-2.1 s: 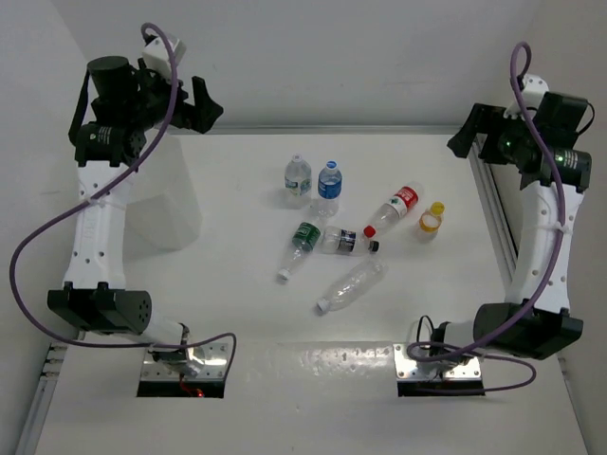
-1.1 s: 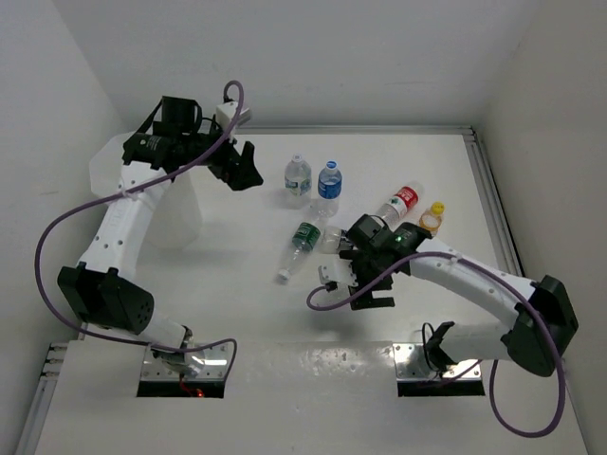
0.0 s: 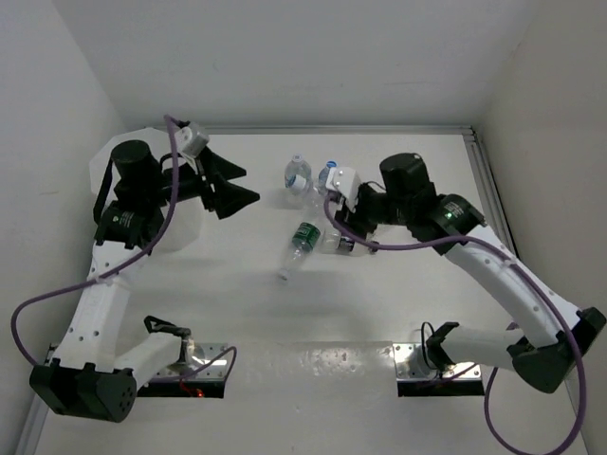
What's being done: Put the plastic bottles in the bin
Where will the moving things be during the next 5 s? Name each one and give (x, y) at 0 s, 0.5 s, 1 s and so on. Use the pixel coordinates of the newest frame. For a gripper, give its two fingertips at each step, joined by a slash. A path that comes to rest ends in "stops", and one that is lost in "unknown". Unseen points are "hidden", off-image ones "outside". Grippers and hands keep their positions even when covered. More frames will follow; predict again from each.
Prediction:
clear unlabeled bottle: (320, 203) (285, 175) (282, 167) (287, 153) (266, 180) (217, 152) (132, 151) (130, 191) (159, 210) (167, 204) (167, 204)
green-label bottle: (301, 246) (301, 246) (301, 246) (301, 246) (301, 246) (301, 246) (301, 246) (301, 246) hidden hidden (258, 142)
robot's left gripper: (244, 171)/(257, 193) (256, 138)/(263, 155) (253, 133)/(258, 145) (257, 138)/(258, 155) (266, 135)/(267, 145) (210, 103)/(218, 110) (86, 89)/(111, 86) (99, 153)/(133, 146) (115, 149)/(147, 145) (124, 132)/(157, 140) (180, 140)/(199, 164)
robot's right gripper: (334, 222)/(339, 206) (276, 207)/(282, 192) (272, 194)/(277, 181) (277, 179)/(283, 170) (257, 205)/(262, 195) (275, 177)/(291, 161) (301, 251)/(304, 219) (314, 257)/(296, 230) (314, 262)/(291, 245) (282, 242)/(276, 233) (245, 140)/(250, 128)

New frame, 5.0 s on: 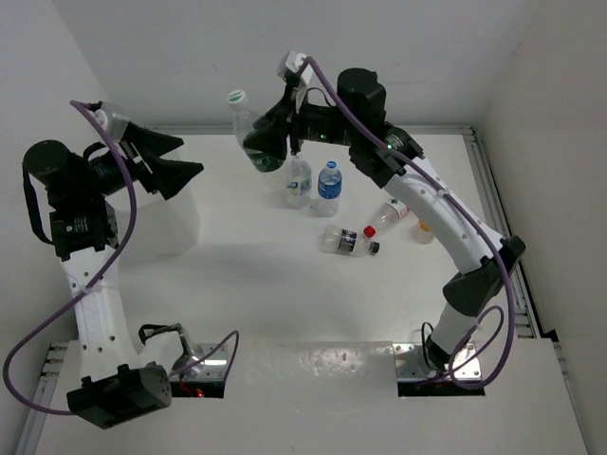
green-label bottle: (258, 142) (242, 171) (225, 177) (180, 175) (125, 175) (138, 196) (142, 203) hidden (142, 203) stops
black-label bottle with black cap: (348, 242) (348, 242) (348, 242) (348, 242) (348, 242) (352, 248) (317, 214) (267, 163) (252, 170) (220, 150) (129, 119)
robot's left gripper: (180, 140)/(199, 164) (209, 119)/(224, 139) (226, 119)/(231, 125) (112, 53)/(126, 57) (90, 117)/(108, 115) (85, 123)/(124, 124) (159, 137)/(181, 150) (230, 148)/(240, 172) (242, 142)/(246, 157) (224, 128)/(232, 141) (89, 109)/(121, 106)
robot's right gripper: (245, 140)/(250, 128) (226, 165)/(231, 157) (218, 176)/(222, 167) (282, 153)/(301, 134) (334, 250)/(347, 223) (347, 256)/(354, 236) (309, 215)/(315, 203) (260, 173)/(263, 161) (244, 179)/(247, 167) (236, 181)/(244, 156) (309, 167)/(330, 151)

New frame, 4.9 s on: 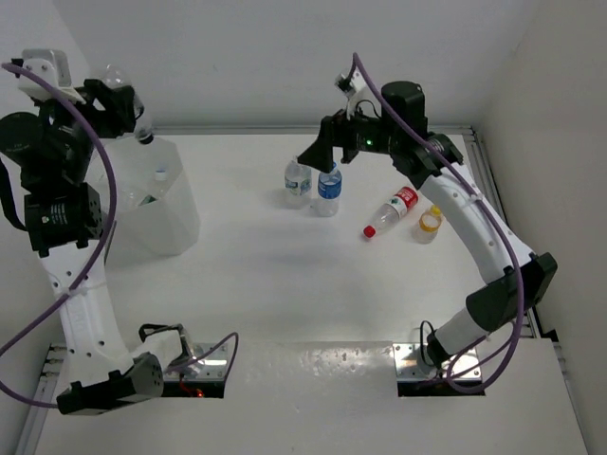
black-label bottle with black cap: (126, 103) (139, 178) hidden hidden hidden hidden hidden hidden hidden hidden hidden
blue-label bottle: (329, 189) (329, 189) (328, 189) (324, 186) (327, 175) (274, 211) (251, 208) (207, 163) (130, 160) (140, 188) (140, 189)
robot's left gripper: (95, 87)/(127, 87) (91, 151)/(130, 145) (111, 154)/(147, 150) (122, 153)/(156, 151) (188, 145)/(206, 161) (253, 165)/(260, 189) (263, 181)/(266, 196) (180, 98)/(194, 104) (101, 119)/(123, 117) (106, 141)/(148, 135) (107, 148)/(147, 141)
robot's right gripper: (299, 157)/(318, 141) (325, 179)/(349, 162) (329, 198)/(348, 181) (321, 193)/(332, 182) (327, 182)/(335, 167) (273, 222)/(273, 202) (258, 227)/(258, 208) (273, 174)/(286, 154) (294, 171)/(313, 154) (302, 189)/(320, 173) (290, 191)/(307, 175)

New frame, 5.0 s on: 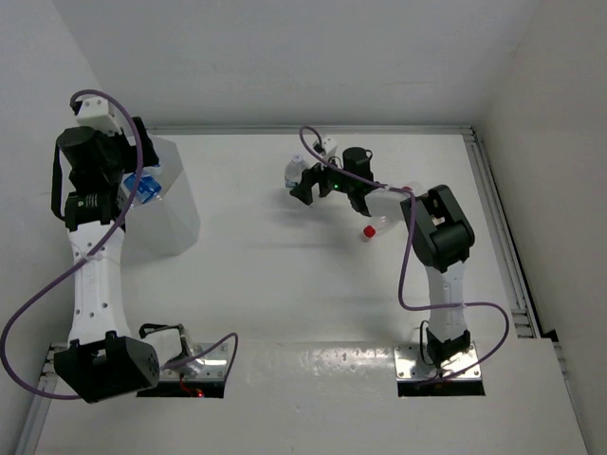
clear bottle with blue-green-white label: (298, 181) (297, 180) (273, 202) (256, 213) (189, 159) (145, 146) (150, 162) stops
red-label bottle with red cap: (395, 209) (395, 209) (395, 209) (395, 209) (395, 209) (395, 209) (395, 209) (395, 209) (362, 187) (291, 177) (230, 163)
robot's left gripper: (107, 147)/(147, 140) (146, 144)/(174, 147) (229, 153)/(243, 177) (254, 168)/(264, 192) (212, 130)/(220, 138) (107, 105)/(123, 105) (115, 131)/(149, 127) (120, 135)/(154, 132) (149, 144)/(176, 153) (202, 143)/(222, 171) (207, 121)/(230, 142)
robot's right gripper: (291, 191)/(309, 176) (291, 189)/(300, 180) (265, 207)/(265, 190) (251, 225)/(250, 209) (266, 209)/(272, 183) (346, 204)/(361, 179) (389, 220)/(390, 190) (398, 228)/(385, 205) (346, 189)/(344, 176) (248, 150)/(251, 136) (221, 181)/(223, 169)

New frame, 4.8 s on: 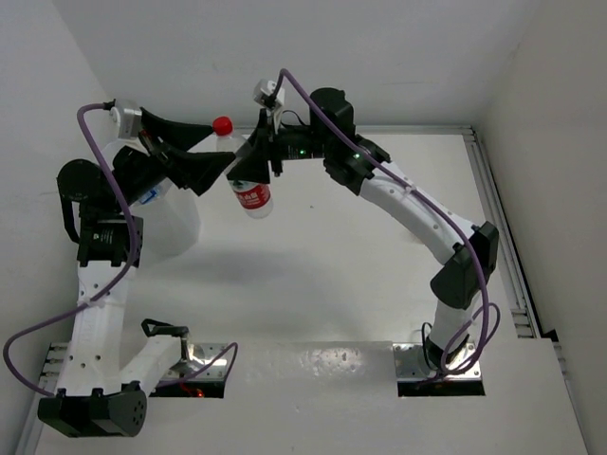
red-label bottle with red cap: (244, 171) (204, 147) (160, 134) (119, 171) (119, 187) stops
small orange-label bottle with yellow cap: (429, 223) (429, 223) (429, 223) (429, 223) (429, 223) (429, 223) (426, 221) (423, 217) (414, 208) (365, 170) (316, 154)
robot's left gripper: (210, 128)/(231, 152) (215, 124)/(224, 133) (92, 46)/(114, 48) (95, 123)/(112, 121) (90, 154)/(132, 142) (93, 101)/(138, 94) (113, 109)/(154, 104) (119, 113)/(158, 107) (126, 115)/(163, 110) (203, 138)/(229, 158) (255, 165)/(270, 192)
robot's right gripper: (227, 173)/(229, 161) (217, 185)/(219, 173) (274, 152)/(288, 125) (349, 156)/(372, 134) (400, 155)/(429, 138) (413, 193)/(441, 181) (412, 230)/(437, 219) (414, 226)/(436, 217) (408, 211)/(419, 203) (373, 148)/(381, 139) (308, 150)/(310, 142)

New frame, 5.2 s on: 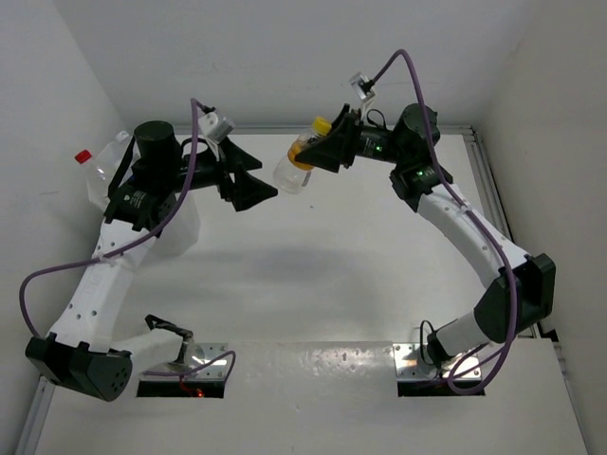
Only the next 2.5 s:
small orange-label bottle with yellow cap: (301, 156) (281, 155) (233, 136) (138, 138) (131, 158) (138, 187)
robot's left gripper: (261, 164)/(276, 189) (273, 160)/(284, 184) (229, 147)/(242, 156) (130, 153)/(151, 144) (129, 178)/(150, 168) (90, 132)/(130, 122)
robot's right gripper: (295, 155)/(298, 147) (272, 158)/(274, 149) (289, 135)/(297, 122) (342, 143)/(354, 135) (352, 148)/(363, 140) (363, 154)/(379, 145)

